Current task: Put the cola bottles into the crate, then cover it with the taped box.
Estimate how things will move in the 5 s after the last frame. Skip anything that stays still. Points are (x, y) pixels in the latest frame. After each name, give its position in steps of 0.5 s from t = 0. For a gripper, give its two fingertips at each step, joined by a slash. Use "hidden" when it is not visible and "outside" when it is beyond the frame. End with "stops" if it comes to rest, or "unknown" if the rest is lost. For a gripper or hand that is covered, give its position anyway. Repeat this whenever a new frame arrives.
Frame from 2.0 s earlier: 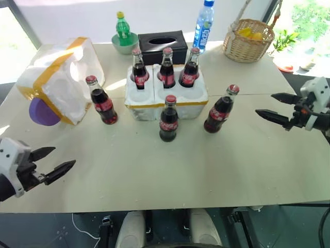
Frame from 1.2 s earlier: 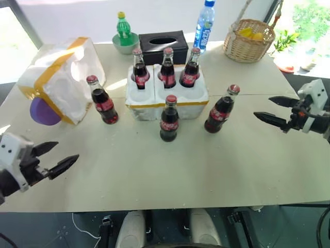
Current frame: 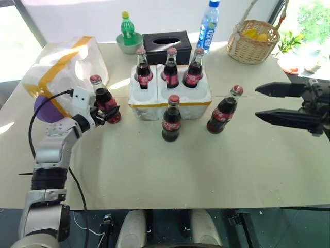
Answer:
glass cola bottle: (106, 101) (112, 88) (140, 69) (147, 86) (140, 87) stops
glass cola bottle: (170, 119) (170, 119) (170, 119) (170, 119) (170, 119) (170, 119) (172, 102) (177, 58) (170, 74) (169, 86) (169, 86)
left gripper: (101, 103)/(120, 106) (117, 89)/(129, 106) (143, 73)/(153, 84) (144, 78)/(154, 95) (112, 97)/(114, 120) (125, 116)/(128, 140) (123, 111)/(128, 135) (122, 104)/(128, 128) (124, 101)/(130, 125) (125, 99)/(132, 122) (129, 97)/(136, 121)
right gripper: (255, 89)/(255, 114) (255, 87)/(252, 111) (253, 90)/(247, 114) (248, 90)/(239, 112) (206, 118)/(195, 137) (184, 118)/(171, 132) (172, 93)/(157, 103) (172, 47)/(159, 54) (167, 67)/(156, 74) (168, 75)/(151, 84) (191, 88)/(173, 95)

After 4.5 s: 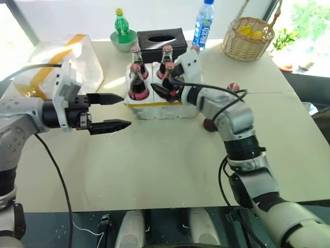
glass cola bottle: (221, 110) (221, 110) (221, 110) (221, 110) (232, 95) (203, 64) (199, 73) (196, 82) (194, 86) stops
white foam box with yellow tape: (62, 81) (62, 81) (62, 81) (62, 81) (62, 81) (62, 81) (62, 81) (62, 81) (62, 81) (60, 76) (63, 25)
left gripper: (125, 99)/(132, 122) (129, 97)/(136, 121) (134, 95)/(139, 120) (138, 94)/(142, 118) (138, 95)/(143, 120) (136, 92)/(142, 116) (95, 95)/(101, 113) (54, 99)/(61, 109) (47, 99)/(55, 105) (50, 106)/(53, 109) (53, 61)/(56, 65)
right gripper: (168, 75)/(151, 84) (191, 88)/(173, 95) (214, 100)/(195, 107) (229, 111)/(211, 116) (228, 93)/(215, 98) (197, 64)/(186, 70) (213, 59)/(202, 72) (228, 54)/(218, 75) (225, 60)/(218, 86) (234, 55)/(223, 80) (244, 51)/(232, 75)

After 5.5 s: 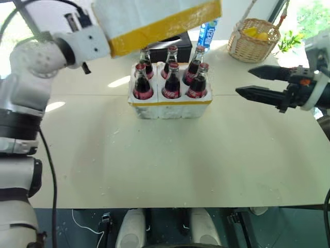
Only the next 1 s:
white foam box with yellow tape: (156, 11) (168, 48) (171, 66)
left gripper: (106, 30)/(109, 36) (118, 47)/(119, 55) (112, 58)/(114, 79)

